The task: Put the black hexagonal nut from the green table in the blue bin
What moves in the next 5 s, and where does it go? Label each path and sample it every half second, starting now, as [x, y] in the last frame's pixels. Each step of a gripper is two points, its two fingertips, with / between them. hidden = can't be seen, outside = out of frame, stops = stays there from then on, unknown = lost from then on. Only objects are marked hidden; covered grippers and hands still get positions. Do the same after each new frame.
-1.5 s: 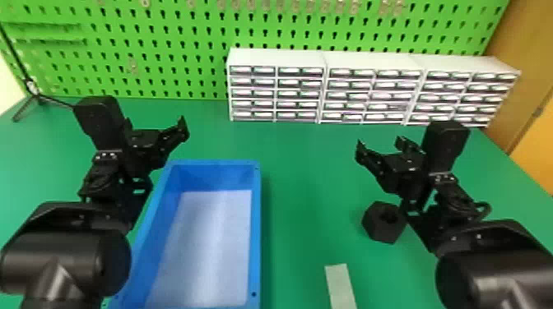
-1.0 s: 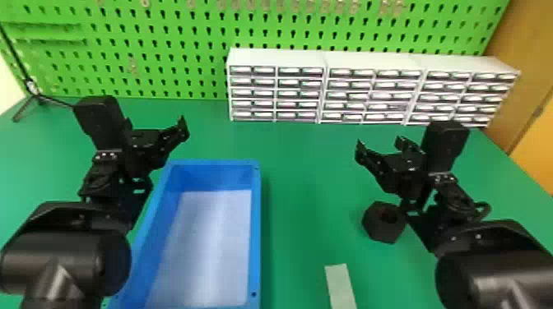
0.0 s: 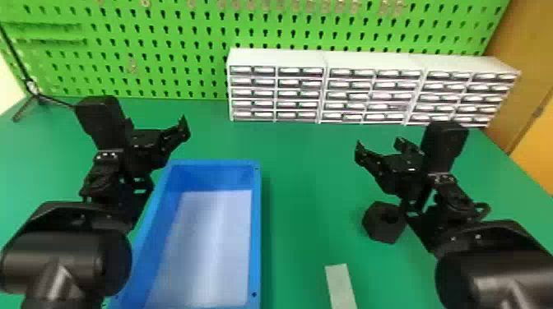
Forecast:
robot's left gripper: [130, 119]/[181, 117] [130, 119]/[181, 117] [129, 119]/[180, 117] [129, 120]/[180, 117] [128, 121]/[179, 119] [124, 122]/[175, 119] [119, 122]/[170, 119] [114, 123]/[166, 120] [115, 122]/[167, 119] [120, 119]/[172, 117] [123, 120]/[175, 118]
robot's right gripper: [359, 142]/[394, 139] [359, 143]/[393, 140] [359, 144]/[393, 142] [365, 155]/[400, 153] [374, 178]/[411, 176] [380, 199]/[419, 196] [390, 214]/[430, 212] [393, 213]/[433, 213] [397, 209]/[438, 209] [405, 203]/[446, 203] [387, 205]/[424, 203]

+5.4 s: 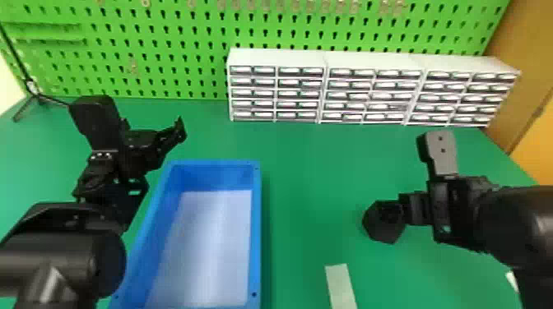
black hexagonal nut: [385, 222] [385, 222] [385, 222] [385, 222] [385, 222] [385, 222] [385, 222] [384, 222] [379, 222] [376, 212] [378, 188]
robot's right gripper: [378, 205]/[413, 202] [365, 204]/[398, 201] [359, 207]/[391, 203] [354, 212]/[384, 207] [353, 214]/[383, 209] [350, 219]/[380, 214] [350, 222]/[380, 216] [351, 225]/[380, 219] [356, 224]/[370, 221] [356, 224]/[367, 221] [361, 218]/[368, 216]

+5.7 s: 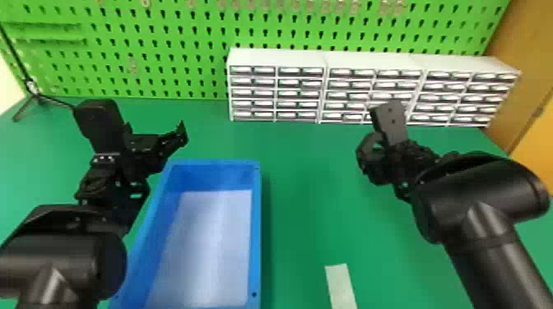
black hexagonal nut: [380, 154] [340, 110] [288, 99] [246, 121] [220, 146] [206, 192] [192, 237] [188, 249] stops
robot's left gripper: [128, 124]/[179, 123] [125, 124]/[176, 123] [121, 125]/[172, 123] [119, 124]/[170, 123] [119, 123]/[170, 121] [120, 122]/[172, 120] [121, 122]/[172, 120] [120, 121]/[172, 120] [118, 123]/[170, 122] stops
robot's right gripper: [360, 155]/[367, 152] [322, 109]/[329, 106] [267, 105]/[274, 101] [226, 130]/[233, 126] [199, 152]/[206, 147] [188, 164]/[201, 152] [186, 172]/[209, 151] [191, 170]/[215, 150] [240, 151]/[264, 137] [301, 138]/[325, 131] [356, 139]/[382, 136]

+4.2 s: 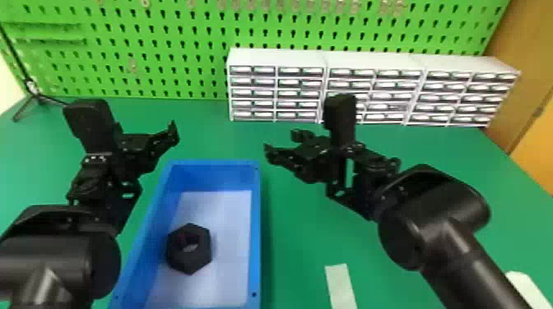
robot's right gripper: [265, 144]/[289, 133] [325, 137]/[350, 132] [374, 141]/[400, 141] [405, 147]/[434, 149] [427, 149]/[456, 154] [429, 150]/[457, 156] [419, 150]/[446, 155] [414, 151]/[441, 156] stops

